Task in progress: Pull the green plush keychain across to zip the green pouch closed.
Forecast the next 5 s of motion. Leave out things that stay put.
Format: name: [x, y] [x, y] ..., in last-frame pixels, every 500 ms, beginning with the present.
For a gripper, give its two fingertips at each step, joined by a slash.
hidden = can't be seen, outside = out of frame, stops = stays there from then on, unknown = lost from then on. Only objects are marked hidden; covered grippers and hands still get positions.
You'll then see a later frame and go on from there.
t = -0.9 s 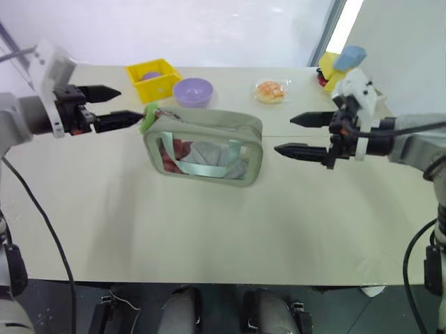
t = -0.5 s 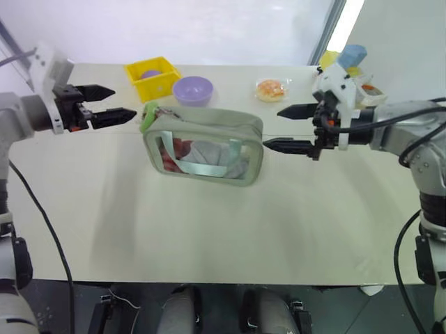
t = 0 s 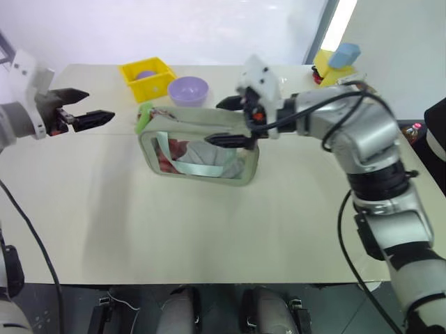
green plush keychain: [144, 118] [145, 123] [146, 128] [144, 126] [143, 121] [147, 122] [152, 125] [150, 104] [181, 116] [192, 119] [181, 125]
left gripper: [90, 95]/[116, 114] [100, 103]/[126, 120] [108, 103]/[133, 119] [122, 114]/[142, 130] [127, 118]/[144, 132] [123, 104]/[142, 118] [143, 108]/[153, 118] [147, 92]/[150, 97] [179, 104]/[183, 110] [188, 102]/[199, 117] [127, 72]/[148, 101]
right gripper: [215, 106]/[203, 139] [206, 139]/[203, 148] [207, 148]/[205, 155] [206, 148]/[203, 155] [205, 146]/[202, 154] [205, 150]/[203, 158] [206, 151]/[203, 159] [207, 142]/[205, 149] [208, 133]/[204, 140] [206, 131]/[203, 138] [204, 133]/[201, 140]

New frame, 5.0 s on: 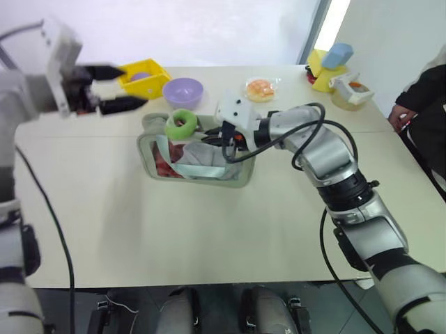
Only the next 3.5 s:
green zip pouch: [197, 150] [198, 150] [201, 149] [202, 149] [204, 148] [205, 148] stops
green plush keychain: [181, 125] [182, 125] [185, 124] [185, 122] [186, 122] [204, 107] [280, 107] [275, 157]
left gripper: [127, 72]/[148, 101] [140, 105]/[153, 121] [151, 131]/[158, 138] [151, 131]/[158, 138] [153, 130]/[160, 138] [154, 130]/[161, 137] [155, 131]/[162, 138] [158, 131]/[165, 138]
right gripper: [204, 133]/[201, 140] [205, 133]/[201, 140] [207, 132]/[203, 140] [208, 113]/[205, 138] [185, 115]/[184, 134] [202, 104]/[199, 113] [278, 104]/[275, 109] [272, 149]/[269, 154]

